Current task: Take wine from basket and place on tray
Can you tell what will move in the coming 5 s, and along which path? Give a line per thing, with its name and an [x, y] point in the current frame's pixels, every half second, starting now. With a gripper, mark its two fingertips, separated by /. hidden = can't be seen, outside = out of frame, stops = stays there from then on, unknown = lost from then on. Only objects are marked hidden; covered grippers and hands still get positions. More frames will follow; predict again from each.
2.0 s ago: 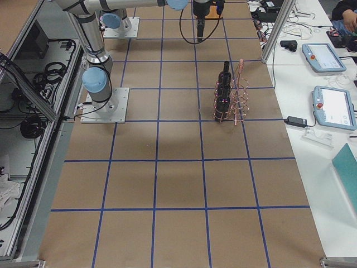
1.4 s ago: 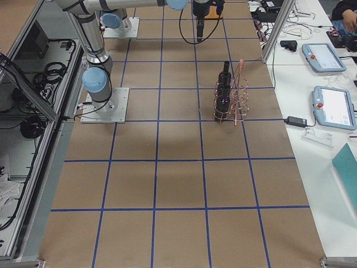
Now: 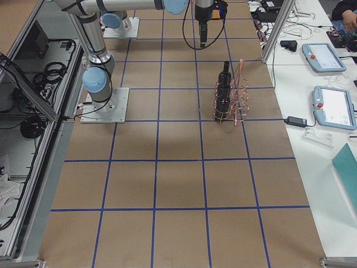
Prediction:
robot's right gripper: [202, 35]/[202, 46] [211, 47]/[214, 58] [220, 62]/[224, 73] [223, 69]/[226, 80] [221, 72]/[223, 83] [221, 75]/[222, 84] [221, 77]/[222, 82] [223, 77]/[224, 82] stops

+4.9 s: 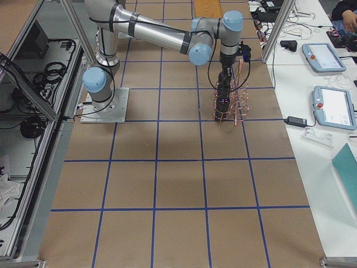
dark wine bottle: [224, 93] [221, 84] [217, 75] [212, 64] [205, 51] [198, 46] [190, 42] [185, 40] [181, 40] stops
robot's right gripper: [225, 77]/[225, 81] [225, 74]/[226, 79] [222, 60]/[223, 64] [209, 43]/[210, 48] [204, 30]/[204, 34] [200, 21]/[199, 24] [191, 23]/[190, 26] [183, 23]/[182, 27] [179, 24]/[177, 27] [180, 19]/[177, 25] [190, 12]/[188, 22]

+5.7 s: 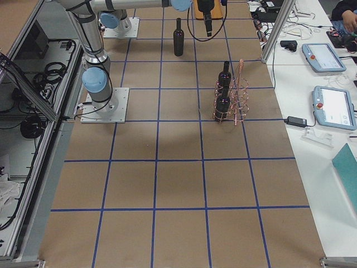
dark wine bottle: [178, 40] [178, 40] [178, 40] [178, 40] [178, 40] [178, 40] [178, 40] [178, 40] [182, 32] [187, 22] [194, 15]
robot's left gripper: outside [183, 6]/[184, 14] [180, 13]/[181, 21] [179, 17]/[180, 25] [178, 20]/[179, 27] [178, 21]/[178, 28] [177, 22]/[178, 28] [177, 24]/[177, 27] [178, 22]/[178, 25] [184, 7]/[184, 9] outside
robot's right gripper: [208, 25]/[209, 36] [199, 32]/[201, 42] [195, 32]/[197, 43] [192, 31]/[194, 42] stops

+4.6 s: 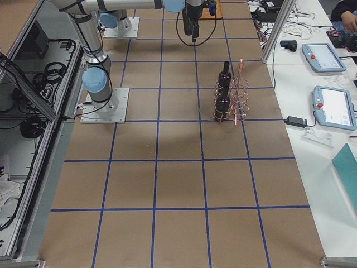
dark wine bottle: [188, 20] [196, 13] [204, 6] [209, 3] stops
robot's left gripper: [186, 2]/[186, 5] outside outside outside outside outside outside outside outside outside outside

